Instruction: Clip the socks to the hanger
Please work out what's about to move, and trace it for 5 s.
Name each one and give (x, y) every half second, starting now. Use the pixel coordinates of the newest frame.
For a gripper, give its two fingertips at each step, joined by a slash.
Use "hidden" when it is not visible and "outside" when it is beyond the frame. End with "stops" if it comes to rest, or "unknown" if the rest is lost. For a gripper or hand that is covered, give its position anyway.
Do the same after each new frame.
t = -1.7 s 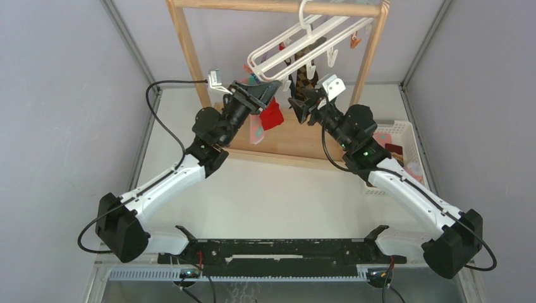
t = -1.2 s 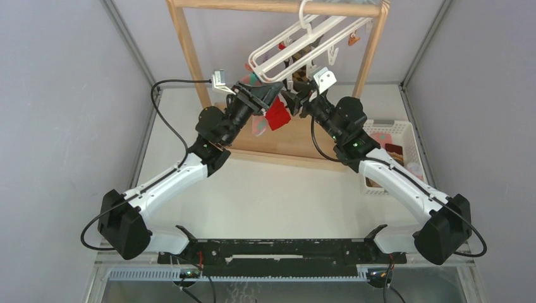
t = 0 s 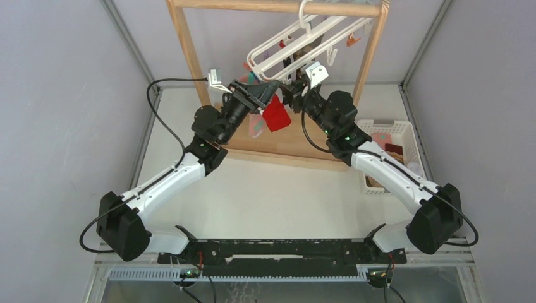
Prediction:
red sock: (276, 112) (279, 106) (281, 100) (284, 96) (284, 96) (283, 97) (283, 98) stops
left gripper: (277, 81)/(281, 85) (285, 79)/(288, 83) (293, 79)/(296, 82) (296, 75)/(299, 80) stops
right gripper: (280, 87)/(292, 81) (285, 88)/(294, 82) (290, 88)/(296, 83) (293, 88)/(299, 83) (296, 88)/(301, 83) (301, 91)/(306, 86) (306, 94)/(311, 89) (310, 97)/(316, 92) (315, 100)/(321, 95) (320, 104)/(326, 99) (325, 107)/(331, 102)

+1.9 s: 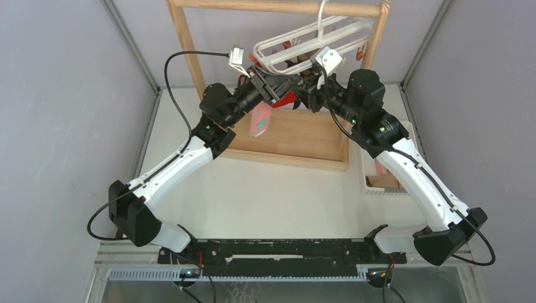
pink sock with teal patches: (394, 154) (393, 153) (392, 153) (391, 152) (389, 152) (388, 151) (387, 150) (386, 150) stops
tan and maroon striped sock: (386, 166) (384, 165) (383, 165) (381, 164) (380, 163) (378, 163) (376, 162) (375, 162) (373, 161) stops
right gripper: (295, 87)/(301, 82) (300, 90)/(306, 85) (305, 94)/(310, 88) (310, 97)/(315, 92) (315, 100)/(320, 95) (320, 103)/(325, 98) (324, 106)/(330, 101) (329, 110)/(335, 105) (334, 113)/(340, 108) (339, 116)/(345, 111) (344, 119)/(350, 114)

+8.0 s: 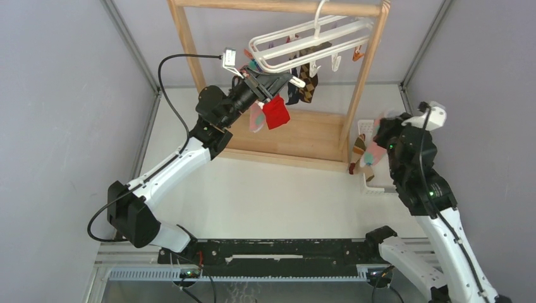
pink sock with teal patches: (377, 144) (375, 147) (373, 150) (371, 153) (369, 156) (367, 159) (365, 162) (363, 165) (362, 166) (357, 165) (341, 159)
right gripper: (374, 139)/(379, 134) (363, 143)/(368, 138) (352, 147)/(357, 143) (341, 151)/(345, 147) (330, 155)/(334, 152) (318, 159)/(323, 156) (307, 164)/(312, 161) (296, 168)/(300, 165) (300, 166)/(304, 164) (310, 166)/(314, 163) (309, 156)/(313, 152)

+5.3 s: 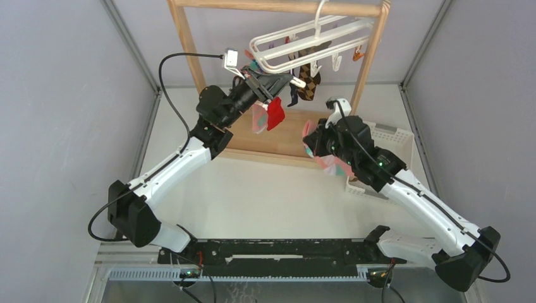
pink sock with teal patches: (327, 153) (332, 141) (330, 135) (328, 131) (326, 128) (324, 125) (321, 121) (319, 118) (317, 115) (314, 112) (313, 110)
right gripper: (304, 141)/(308, 136) (309, 116)/(313, 112) (309, 109)/(314, 104) (310, 107)/(314, 102) (311, 105)/(315, 101) (311, 103)/(315, 99) (312, 101)/(316, 97) (312, 99)/(316, 95) (313, 97)/(316, 93) stops

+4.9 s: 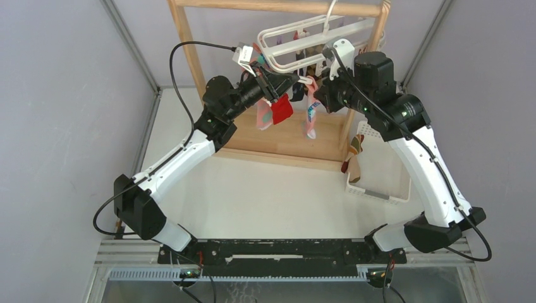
white clip hanger: (319, 41) (320, 40) (324, 39) (330, 39) stops
pink sock with teal patches: (312, 109) (314, 119) (315, 123) (317, 121) (331, 121) (360, 138) (372, 165) (374, 174) stops
pink sock with teal patches: (264, 103) (263, 102) (265, 106) (271, 111) (281, 115) (279, 113) (277, 113) (273, 112) (278, 116) stops
red sock: (281, 106) (283, 106) (287, 104) (294, 105) (300, 114) (298, 112) (295, 108) (295, 109) (298, 113) stops
left gripper: (296, 75)/(298, 79) (297, 74)/(300, 79) (300, 80)/(303, 85) (304, 90)/(307, 96) (311, 96)/(313, 101) (312, 95)/(314, 100) (310, 95)/(312, 100) (307, 96)/(309, 101) stops
right gripper: (314, 94)/(317, 90) (311, 93)/(314, 88) (310, 92)/(313, 88) (312, 95)/(316, 91) (334, 109)/(338, 105) (374, 129)/(378, 125) (361, 128)/(375, 133) (315, 101)/(330, 101) (312, 90)/(328, 84) stops

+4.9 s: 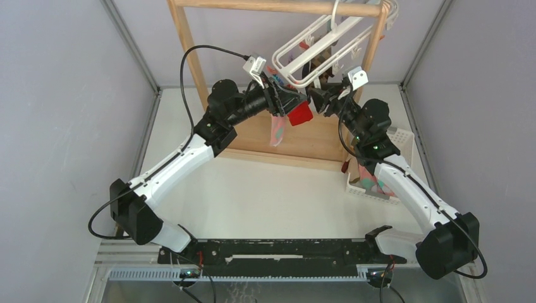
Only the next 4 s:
red sock: (300, 110) (300, 110) (300, 111) (298, 109) (297, 103) (307, 101) (311, 101) (307, 104) (302, 103)
left gripper: (305, 94)/(307, 99) (304, 94)/(307, 99) (304, 94)/(306, 99) (304, 93)/(306, 98) (307, 93)/(310, 97) (312, 90)/(315, 94) (316, 91)/(319, 95) (311, 90)/(313, 95) (307, 91)/(309, 96)
right gripper: (309, 89)/(324, 84) (309, 85)/(323, 82) (307, 86)/(319, 83) (307, 88)/(313, 86) (308, 92)/(313, 89) (315, 94)/(319, 91) (321, 95)/(325, 91) stops

